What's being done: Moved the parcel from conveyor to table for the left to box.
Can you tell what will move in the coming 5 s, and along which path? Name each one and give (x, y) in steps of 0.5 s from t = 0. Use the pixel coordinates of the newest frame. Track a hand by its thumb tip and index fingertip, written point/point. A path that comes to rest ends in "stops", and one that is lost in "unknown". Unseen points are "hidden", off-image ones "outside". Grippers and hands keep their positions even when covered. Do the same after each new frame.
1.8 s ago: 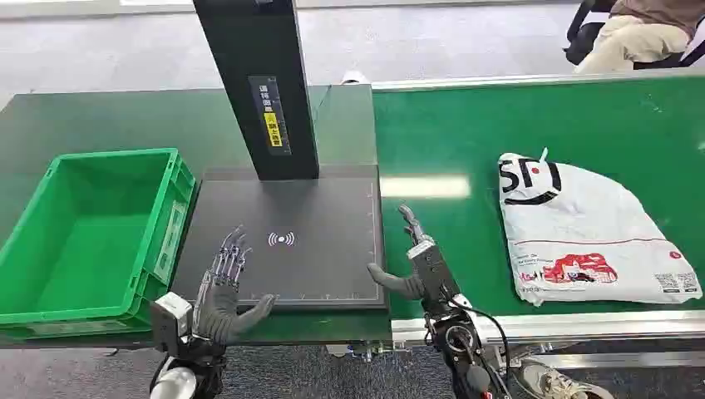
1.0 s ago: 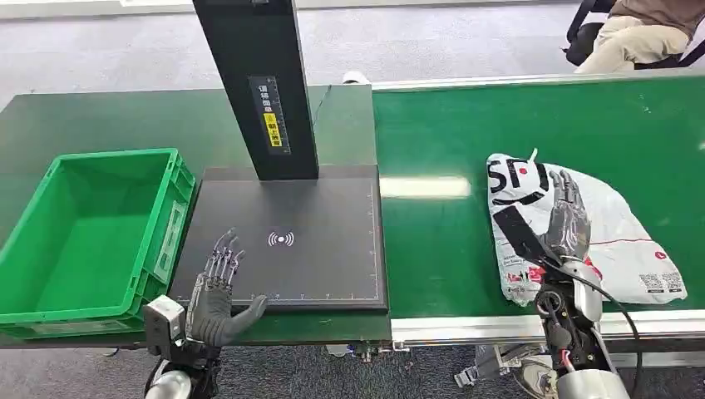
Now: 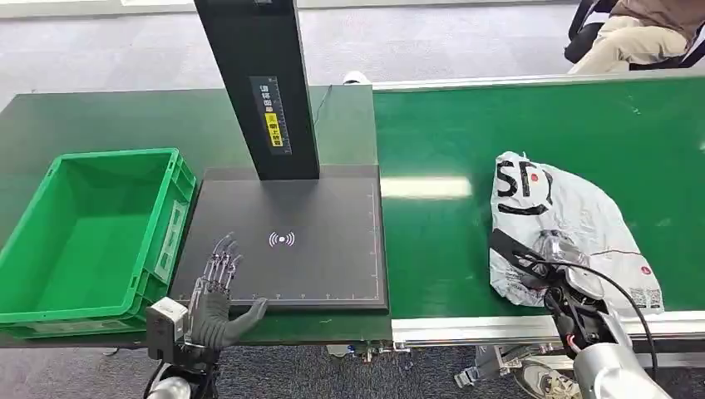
large white SF parcel bag: (568, 238) (562, 233) (556, 227) (561, 186) (583, 144) (593, 129) (568, 133) (506, 152) (436, 167) (393, 180) (342, 209)
left robot hand: (263, 301)/(232, 234) (264, 302)/(233, 235) (265, 304)/(233, 236) (261, 305)/(227, 237) (256, 305)/(221, 237) (258, 305)/(224, 237) (261, 307)/(228, 235) (262, 308)/(231, 234) (262, 306)/(231, 233) (262, 301)/(233, 230) (271, 293)/(242, 223)
right robot hand: (523, 274)/(541, 235) (526, 264)/(541, 230) (528, 253)/(541, 226) (536, 223)/(551, 195) (547, 198)/(570, 171) (544, 197)/(564, 169) (522, 204)/(539, 173) (480, 216)/(488, 186) (431, 223)/(429, 194) (397, 229)/(392, 200) (352, 254)/(344, 224)

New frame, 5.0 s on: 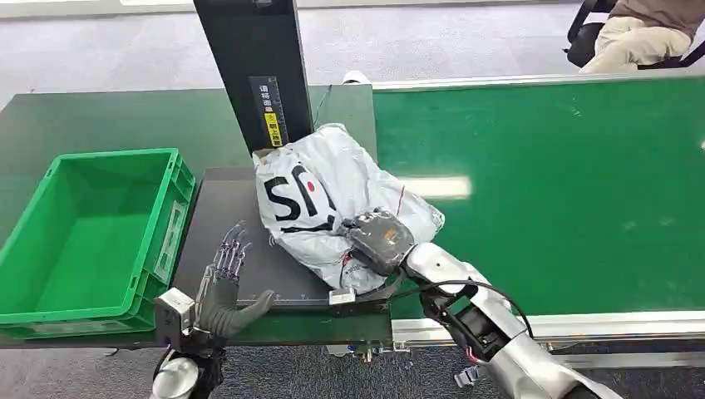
large white SF parcel bag: (342, 209) (325, 227) (323, 229) (318, 232) (314, 235) (323, 226) (330, 221) (331, 233) (332, 245) stops
left robot hand: (271, 293)/(242, 223) (280, 292)/(250, 225) (283, 291)/(254, 224) (276, 288)/(245, 223) (270, 285)/(237, 222) (222, 268)/(165, 219) (192, 256)/(118, 216) (231, 269)/(167, 211) (271, 282)/(217, 206) (307, 302)/(284, 220) (302, 291)/(282, 216)
right robot hand: (352, 254)/(344, 224) (327, 278)/(315, 252) (315, 283)/(302, 259) (311, 286)/(292, 257) (308, 290)/(281, 254) (338, 267)/(332, 211) (361, 252)/(370, 181) (360, 264)/(355, 202) (359, 276)/(340, 222) (357, 282)/(352, 213) (361, 289)/(365, 213)

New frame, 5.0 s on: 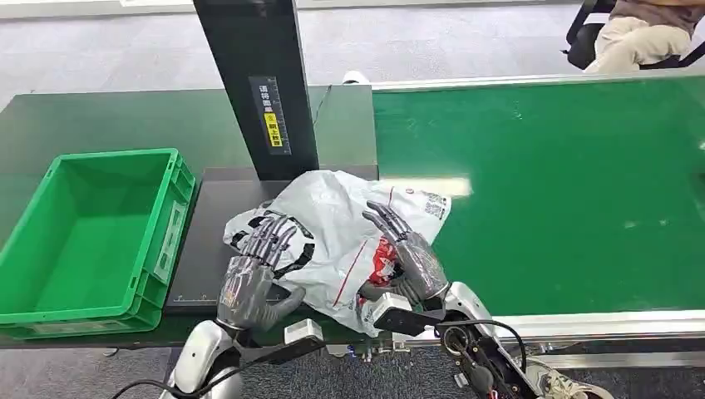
large white SF parcel bag: (336, 244) (335, 244) (332, 243) (315, 242) (299, 241) (271, 230) (226, 217) (155, 215) (128, 222) (138, 226) (128, 231)
small white parcel bag with red print: hidden hidden (701, 177) (700, 184) (698, 192) (696, 198) (694, 202) (692, 207) (689, 211) (686, 216) (683, 221)
left robot hand: (302, 291)/(282, 216) (307, 303)/(299, 232) (307, 311)/(305, 244) (283, 305)/(271, 238) (259, 299)/(237, 232) (225, 296)/(193, 223) (183, 289)/(143, 220) (122, 280)/(72, 230) (104, 277)/(52, 238) (105, 279)/(45, 227) (74, 285)/(15, 252)

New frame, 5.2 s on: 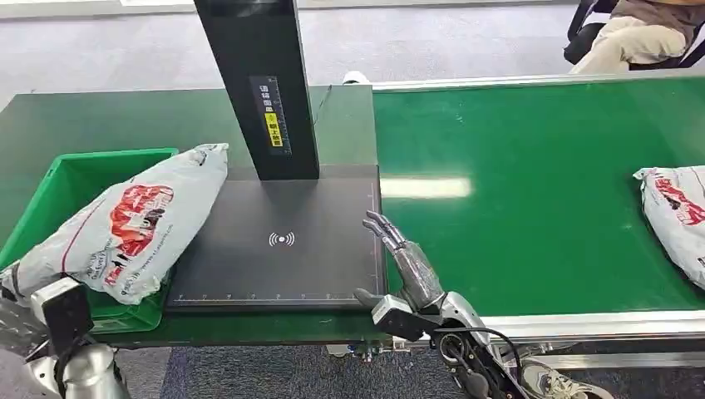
large white SF parcel bag: (119, 234) (140, 224) (131, 222) (105, 225) (93, 243) (83, 269) (74, 296) (92, 272) stops
small white parcel bag with red print: (682, 223) (679, 227) (674, 230) (669, 232) (664, 234) (658, 236) (652, 237) (646, 238) (640, 239) (634, 239) (629, 239)
left robot hand: (55, 289)/(2, 274) (90, 287)/(31, 233) (94, 287)/(33, 227) (45, 292)/(4, 270) outside outside outside (22, 298)/(0, 256) (35, 315)/(0, 266) (44, 327)/(1, 279) (84, 328)/(32, 243)

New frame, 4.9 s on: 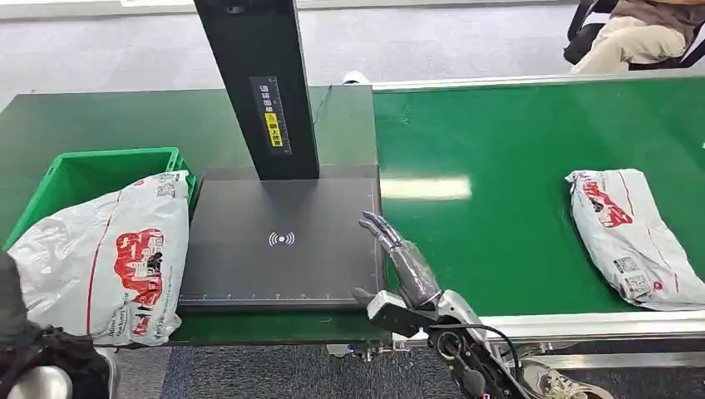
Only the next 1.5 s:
small white parcel bag with red print: (630, 239) (625, 239) (618, 239) (612, 240)
left robot hand: (55, 332)/(2, 254) (200, 312)/(153, 201) (266, 316)/(234, 204) (283, 316)/(257, 212)
right robot hand: (356, 291)/(360, 222) (360, 284)/(376, 205) (366, 282)/(386, 199) (371, 284)/(392, 199)

